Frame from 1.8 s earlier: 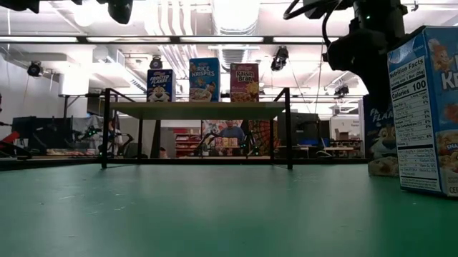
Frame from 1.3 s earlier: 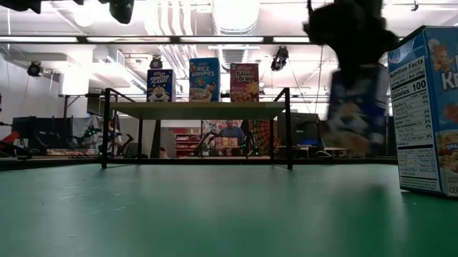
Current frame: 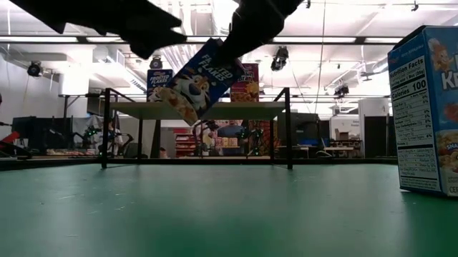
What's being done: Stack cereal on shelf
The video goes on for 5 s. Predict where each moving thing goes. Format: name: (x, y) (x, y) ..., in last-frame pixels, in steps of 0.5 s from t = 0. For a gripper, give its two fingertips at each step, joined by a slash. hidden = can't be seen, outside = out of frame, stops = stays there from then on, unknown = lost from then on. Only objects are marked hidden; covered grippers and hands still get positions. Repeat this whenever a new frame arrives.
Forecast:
dark blue Frosted Flakes box: (200, 82) (198, 80) (198, 80) (198, 79) (193, 62) (185, 49) (155, 53) (145, 70) (142, 76) stops
robot's left gripper: (184, 37)/(178, 25) (194, 63)/(192, 50) (196, 70)/(196, 62) (196, 68)/(196, 63) (197, 66)/(196, 61) (181, 36)/(180, 30) (145, 41)/(150, 40) (138, 58)/(145, 57) (134, 69)/(144, 67) (131, 67)/(145, 64) (124, 44)/(139, 44)
robot's right gripper: (215, 64)/(214, 65) (211, 62)/(212, 63) (212, 63)/(212, 63) (211, 61)/(211, 62) (208, 49)/(210, 52) outside/(242, 9) (257, 3)/(255, 15) (248, 10)/(248, 21) (245, 11)/(245, 23) (245, 11)/(245, 22) (250, 2)/(248, 10)

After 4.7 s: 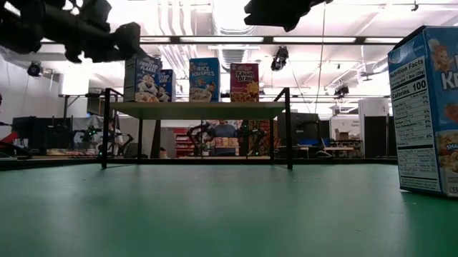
robot's left gripper: (129, 56)/(144, 54) (132, 21)/(147, 19) (147, 2)/outside (133, 24)/(145, 18) (134, 44)/(147, 41) (131, 50)/(143, 48) (132, 53)/(146, 50) (137, 56)/(150, 53) (141, 63)/(152, 62) (140, 63)/(147, 63) (143, 63)/(145, 63)
robot's right gripper: (245, 11)/(245, 21) (254, 2)/(252, 10) (264, 20)/(260, 25) (266, 20)/(262, 25) (266, 21)/(262, 26) stops

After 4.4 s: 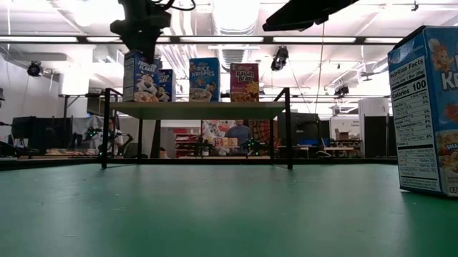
dark blue Frosted Flakes box: (142, 77) (147, 77) (152, 77) (155, 78) (156, 79) (155, 80) stops
robot's left gripper: (140, 63)/(148, 63) (141, 63)/(146, 63) (157, 60)/(153, 59) (161, 61)/(155, 62) (162, 61)/(157, 61) (160, 63)/(155, 64) (160, 66)/(154, 67) (161, 63)/(155, 65) (163, 44)/(160, 38) (167, 15)/(160, 1) (172, 37)/(166, 27)

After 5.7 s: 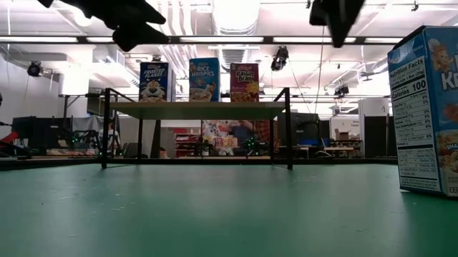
light blue Rice Krispies box: (438, 111) (438, 111) (438, 111) (439, 114) (437, 112) (435, 111) (436, 110) (425, 100) (345, 63) (267, 34) (239, 37)
robot's left gripper: (166, 40)/(163, 24) (158, 33)/(153, 15) (163, 31)/(158, 13) (164, 32)/(158, 15) (164, 33)/(159, 15) (165, 36)/(160, 19) (165, 36)/(160, 19) (165, 36)/(160, 18) (160, 15)/outside (154, 20)/(148, 5) (166, 21)/(161, 8)
robot's right gripper: (353, 23)/(341, 44) outside/(379, 6) outside/(432, 32) outside/(440, 48) outside/(429, 53) outside/(425, 50) outside/(418, 58) (442, 39)/(413, 54) (335, 10)/(324, 25) outside/(258, 1) (239, 18)/(239, 21)

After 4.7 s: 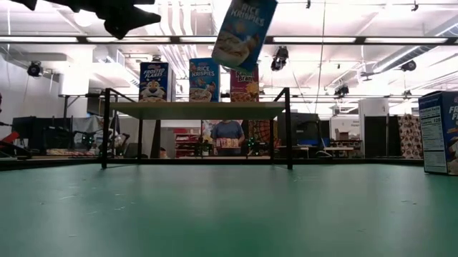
light blue Rice Krispies box: (245, 30) (234, 42) (216, 40) (224, 64) (226, 70) (226, 71) (220, 74) (220, 75) (220, 75) (218, 75) (210, 75)
robot's left gripper: (158, 19)/(152, 4) (164, 25)/(164, 17) (166, 14)/(167, 9) (166, 19)/(168, 15) stops
robot's right gripper: (246, 2)/(246, 7) (235, 20)/(236, 23) (221, 19)/(222, 22) (225, 48)/(225, 48) (226, 50)/(226, 50) (226, 51)/(226, 51) (222, 50)/(224, 50) (223, 48)/(225, 48) (231, 29)/(232, 30) (248, 58)/(248, 57) (232, 65)/(232, 65)

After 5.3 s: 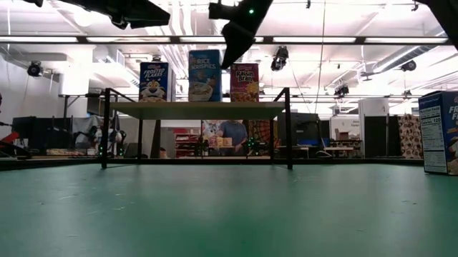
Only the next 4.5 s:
robot's left gripper: (166, 22)/(167, 18) (166, 23)/(167, 19) (168, 45)/(168, 46) (177, 61)/(178, 64) (178, 65)/(180, 68) (177, 34)/(176, 29) (177, 31)/(176, 25) stops
robot's right gripper: (223, 70)/(223, 69) (222, 70)/(223, 70) (240, 73)/(240, 73) (221, 83)/(221, 83) (220, 83)/(220, 83) (251, 48)/(251, 48) (376, 47)/(376, 47) (416, 52)/(405, 60) outside/(424, 82) outside/(445, 102)

